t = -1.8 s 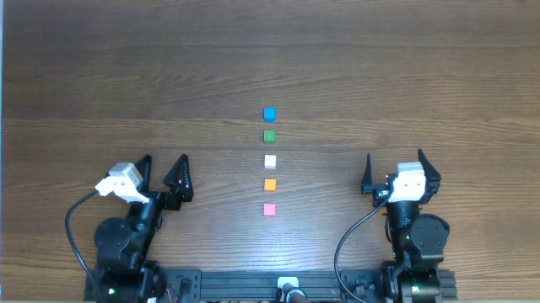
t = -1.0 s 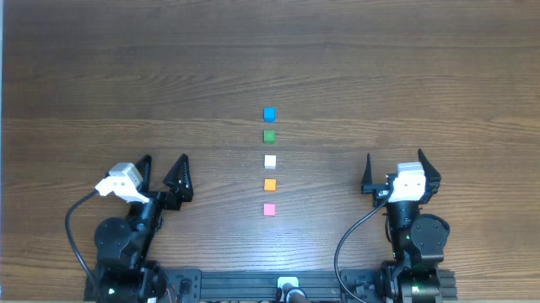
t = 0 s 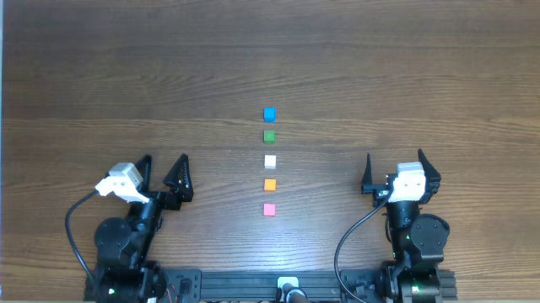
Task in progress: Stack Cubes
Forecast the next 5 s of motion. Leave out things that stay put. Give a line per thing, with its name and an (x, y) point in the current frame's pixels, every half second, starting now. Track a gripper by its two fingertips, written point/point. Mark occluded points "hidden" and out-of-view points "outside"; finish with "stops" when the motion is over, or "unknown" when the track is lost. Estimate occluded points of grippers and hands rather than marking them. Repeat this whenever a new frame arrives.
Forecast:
robot's left gripper: (151, 157)/(184, 156) (155, 154)/(190, 155) (188, 149)/(225, 144) (245, 181)/(285, 174) (256, 205)/(295, 197) (256, 216)/(294, 213) (255, 215)/(288, 212) (257, 215)/(284, 213) (261, 216)/(279, 215) (264, 215)/(279, 214) (266, 213)/(278, 213)

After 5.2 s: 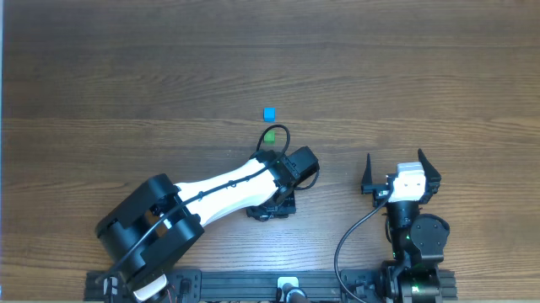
robot's left gripper: (267, 213)/(276, 213) (267, 213)/(276, 213) (265, 213)/(274, 212) (267, 194)/(276, 193) (266, 156)/(275, 155) (263, 158)/(272, 157) (264, 160)/(273, 159) (266, 161)/(275, 161) stops

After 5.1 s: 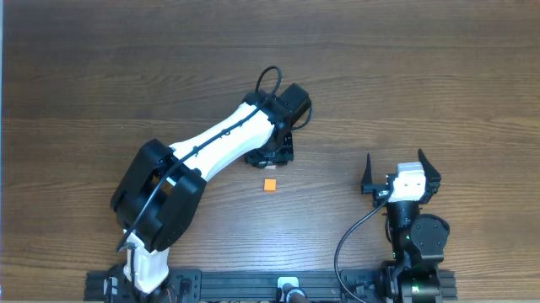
robot's left gripper: (265, 163)/(276, 162) (266, 162)/(277, 162) (264, 162)/(279, 162) (260, 165)/(282, 164) (264, 196)/(288, 195) (261, 194)/(283, 192) (261, 191)/(283, 189) (262, 192)/(282, 190) (264, 190)/(278, 189) stops

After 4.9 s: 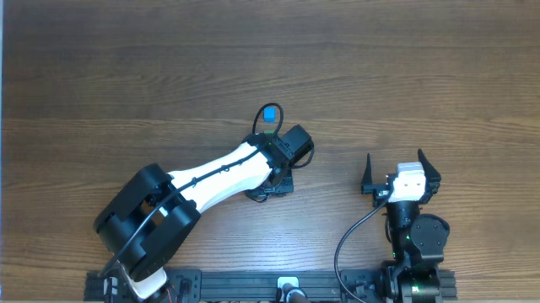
robot's left gripper: (266, 190)/(275, 189) (265, 191)/(273, 190) (262, 188)/(271, 187) (265, 160)/(274, 158) (264, 154)/(273, 153) (266, 157)/(274, 156) stops

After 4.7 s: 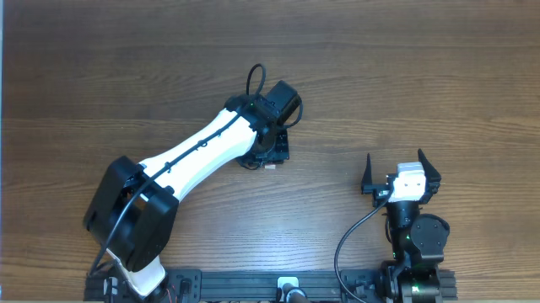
robot's left gripper: (265, 160)/(276, 159) (265, 160)/(276, 159) (263, 160)/(279, 159) (252, 160)/(291, 157) (254, 135)/(294, 130) (199, 96)/(244, 82) (101, 117)/(143, 105) (112, 145)/(153, 142) (122, 146)/(163, 146) (134, 149)/(175, 150) (139, 153)/(178, 154)

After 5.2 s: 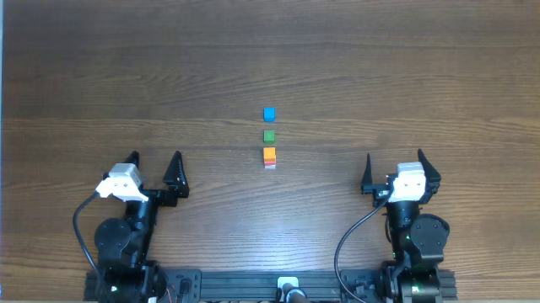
robot's right gripper: (370, 155)/(417, 150) (367, 155)/(414, 148) (348, 164)/(392, 148) (369, 154)/(426, 131) (310, 114)/(356, 94) (259, 110)/(301, 99) (249, 131)/(286, 122) (249, 135)/(286, 130) (252, 135)/(289, 130) (253, 138)/(288, 133) (256, 139)/(286, 136)

